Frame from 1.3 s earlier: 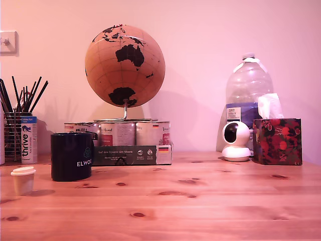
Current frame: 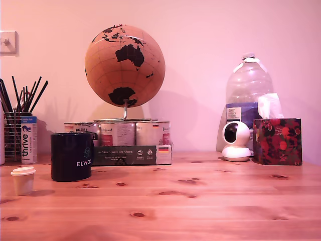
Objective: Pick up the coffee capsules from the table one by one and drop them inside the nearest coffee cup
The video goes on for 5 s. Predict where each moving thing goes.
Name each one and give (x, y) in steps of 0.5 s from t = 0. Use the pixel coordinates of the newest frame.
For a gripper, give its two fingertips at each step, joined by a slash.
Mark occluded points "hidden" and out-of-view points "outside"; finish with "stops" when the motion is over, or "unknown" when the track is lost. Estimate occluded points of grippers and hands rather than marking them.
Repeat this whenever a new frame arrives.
gripper: outside outside outside outside outside/(1, 168) outside/(14, 176) outside/(13, 186) (5, 196)/(35, 195) (24, 192)/(48, 191) (30, 192)/(41, 191) (29, 167)/(40, 166)

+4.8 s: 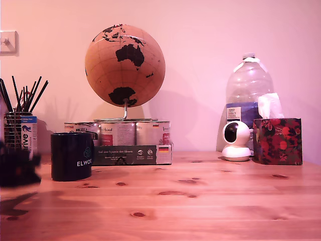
small beige coffee capsule: hidden (21, 140) (38, 104) (47, 79) (60, 92) (65, 103) (65, 119) (65, 121) (66, 120) hidden hidden
gripper: (27, 187)/(39, 187) (23, 151)/(34, 150) (40, 120)/(50, 118) (46, 91)/(56, 89) (60, 100)/(69, 98) (64, 115)/(73, 114) (62, 132)/(71, 131) (62, 133)/(71, 132) (63, 131)/(73, 130) (61, 130)/(82, 129) (71, 119)/(76, 119)

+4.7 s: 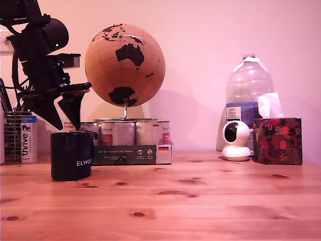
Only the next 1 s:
gripper: (62, 130)/(79, 129) (77, 99)/(77, 99) (64, 85)/(64, 85)

